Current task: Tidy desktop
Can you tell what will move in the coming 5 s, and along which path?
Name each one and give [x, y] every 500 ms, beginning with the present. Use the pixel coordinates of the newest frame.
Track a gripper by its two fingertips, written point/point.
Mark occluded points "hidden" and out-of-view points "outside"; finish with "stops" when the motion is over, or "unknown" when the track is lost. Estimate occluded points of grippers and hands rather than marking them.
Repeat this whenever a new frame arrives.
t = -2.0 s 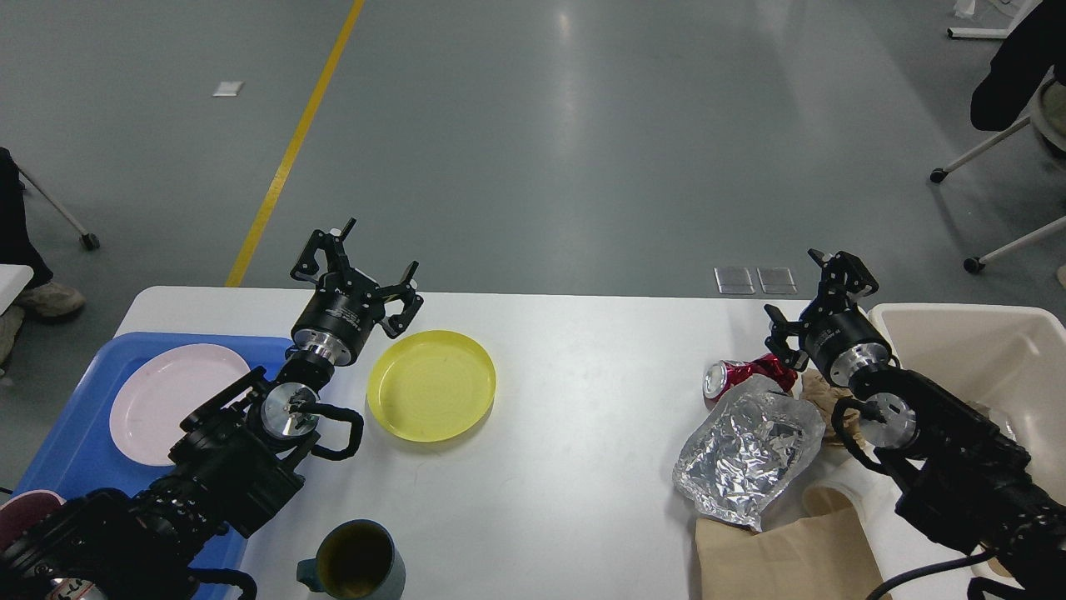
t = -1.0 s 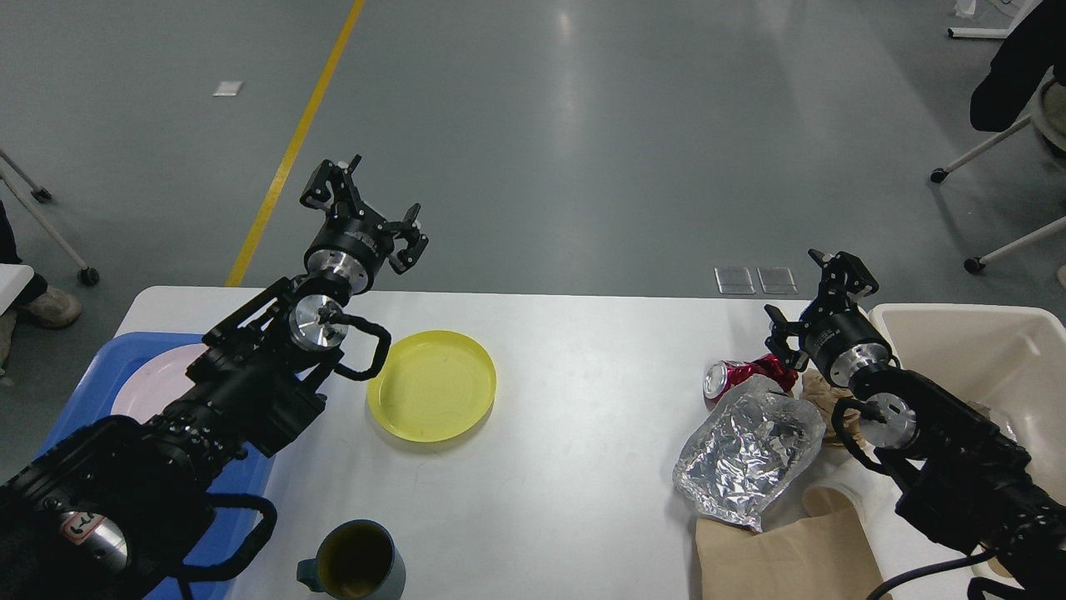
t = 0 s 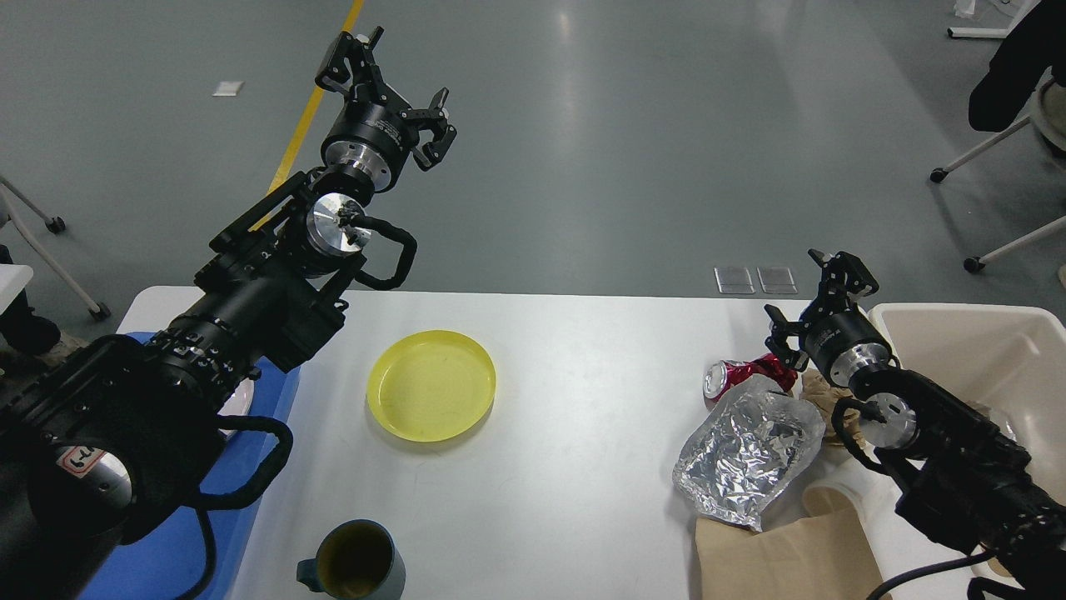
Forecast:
robot's left gripper: [383, 38]/[441, 93] [372, 18]/[431, 75] outside/[369, 67] outside/[336, 34] [417, 124]/[351, 151] [419, 138]/[349, 159] [423, 377]/[347, 356] [421, 534]/[349, 511] [422, 585]/[349, 563] [426, 589]/[355, 567] [442, 559]/[376, 537]

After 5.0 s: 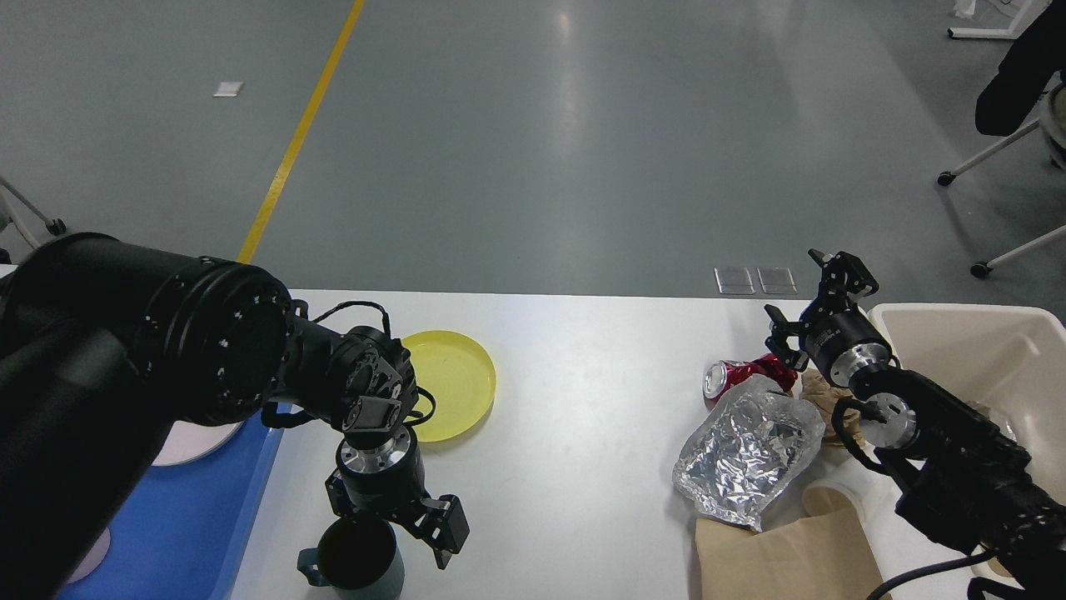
dark teal mug: [356, 558] [351, 562] [332, 567] [363, 516] [301, 473] [202, 456] [181, 495] [174, 538] [161, 551] stops
robot's left gripper: [442, 559]/[376, 537] [388, 575]/[372, 569] [356, 571]/[356, 571] [384, 521]/[384, 521] [311, 419]/[311, 419] [221, 448]/[221, 448] [208, 490]/[208, 490] [208, 534]/[208, 534] [227, 525]/[154, 535] [219, 376]/[139, 382] [352, 270]/[277, 251]

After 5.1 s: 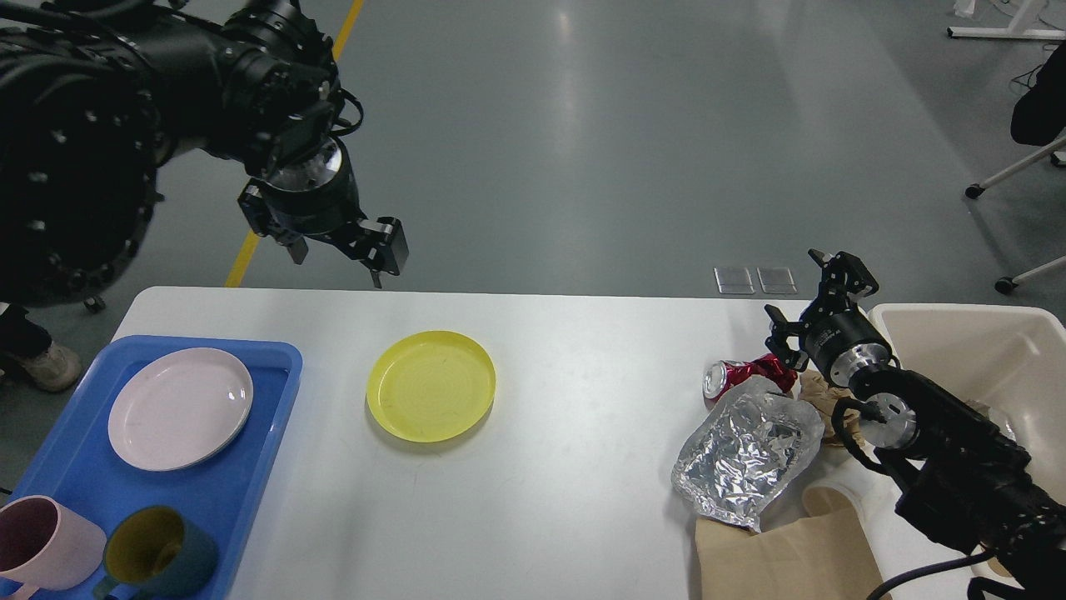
yellow plate: [431, 385] [431, 385] [431, 385] [431, 385] [431, 385] [424, 384] [400, 392] [381, 417] [397, 430] [423, 422] [418, 423]
robot's left gripper: [384, 274]/[313, 251] [480, 281]/[423, 255] [487, 365]/[435, 344] [488, 416]/[436, 400] [479, 427]/[432, 411] [453, 429]/[428, 421] [431, 433]/[431, 433] [434, 431]/[434, 431] [461, 416]/[461, 416] [479, 376]/[479, 376] [499, 370]/[431, 354]

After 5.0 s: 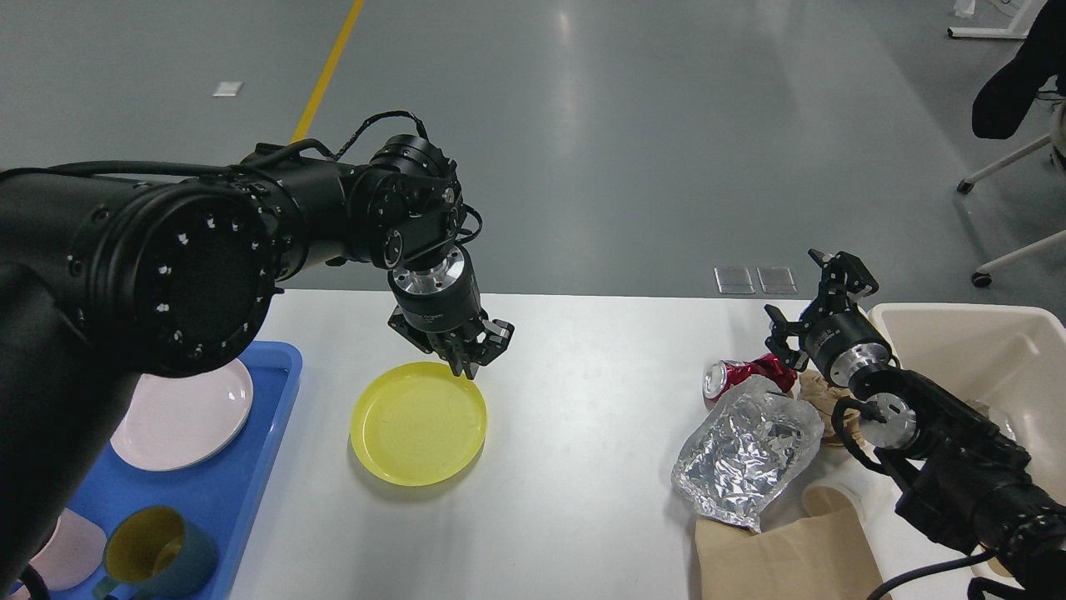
robot's left gripper: [499, 371]/[432, 355] [456, 272]/[381, 250] [414, 181]/[331, 156] [429, 249]/[352, 237] [401, 248]/[327, 254] [466, 336]/[403, 341] [497, 385]/[437, 387] [478, 434]/[419, 433] [489, 428]/[431, 426] [499, 428]/[441, 429] [496, 431]/[442, 434]

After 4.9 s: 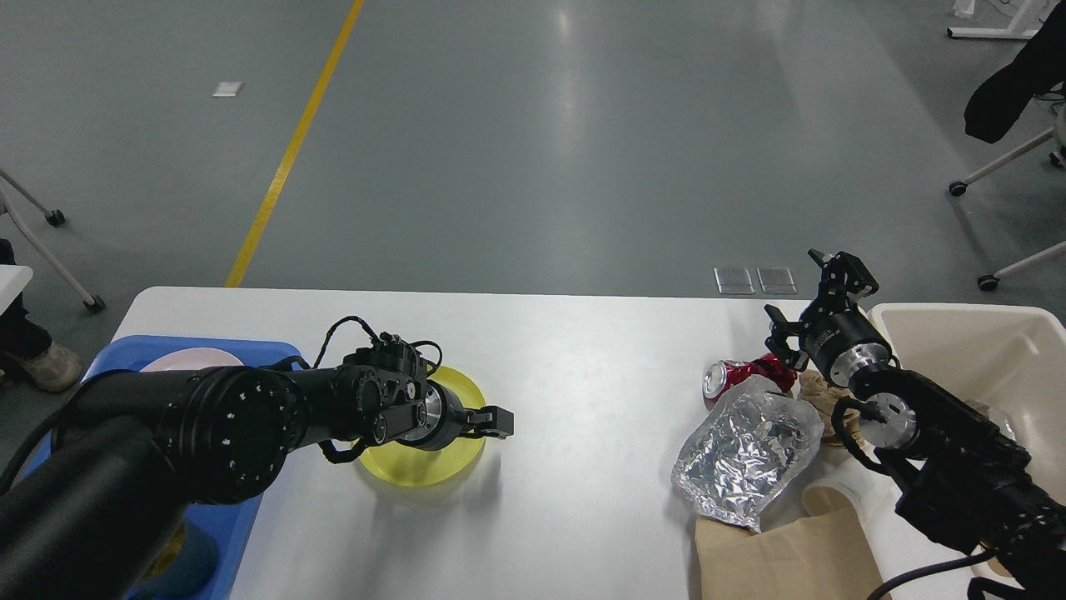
yellow plate: [420, 425] [420, 425] [416, 430] [397, 466] [393, 473] [404, 475] [442, 374] [359, 294] [135, 320] [145, 390] [155, 405]
robot's left gripper: [498, 429]/[441, 432] [488, 434]/[445, 435] [474, 446]/[458, 447] [463, 464]/[463, 464] [461, 466]/[461, 466] [462, 446]/[462, 446] [513, 280]/[513, 280] [392, 247]/[392, 247] [167, 278]/[167, 278] [182, 347]/[182, 347] [200, 363]/[200, 363]

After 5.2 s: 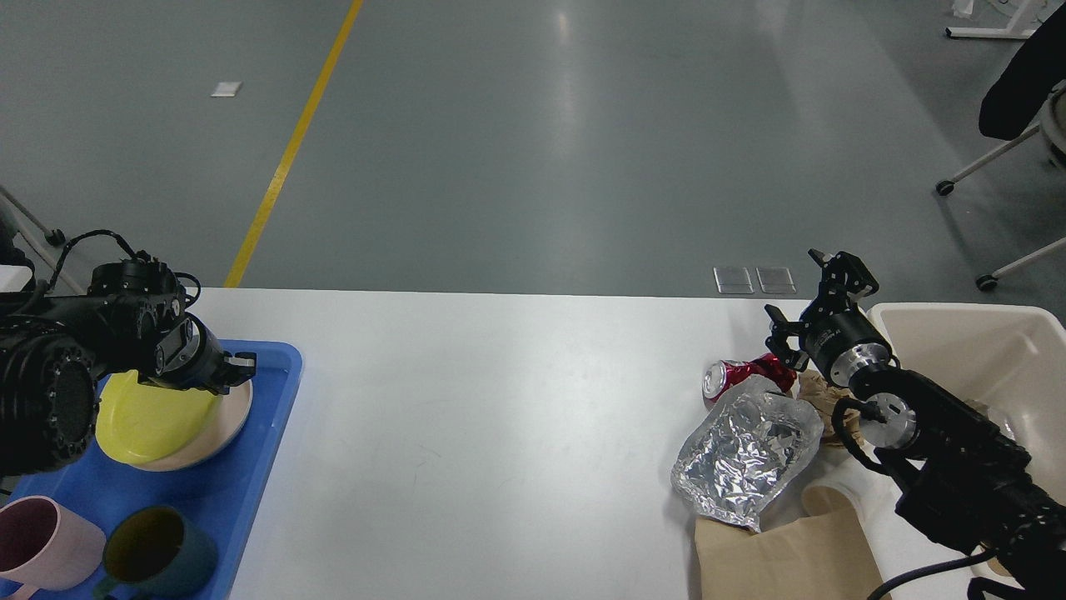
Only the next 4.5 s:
robot's left gripper: [219, 384]/[219, 384] [241, 380]/[202, 383] [293, 335]/[225, 345] [522, 83]/[469, 131] outside outside outside [386, 98]/[440, 151] [337, 180]/[388, 226] [336, 225]/[386, 267]

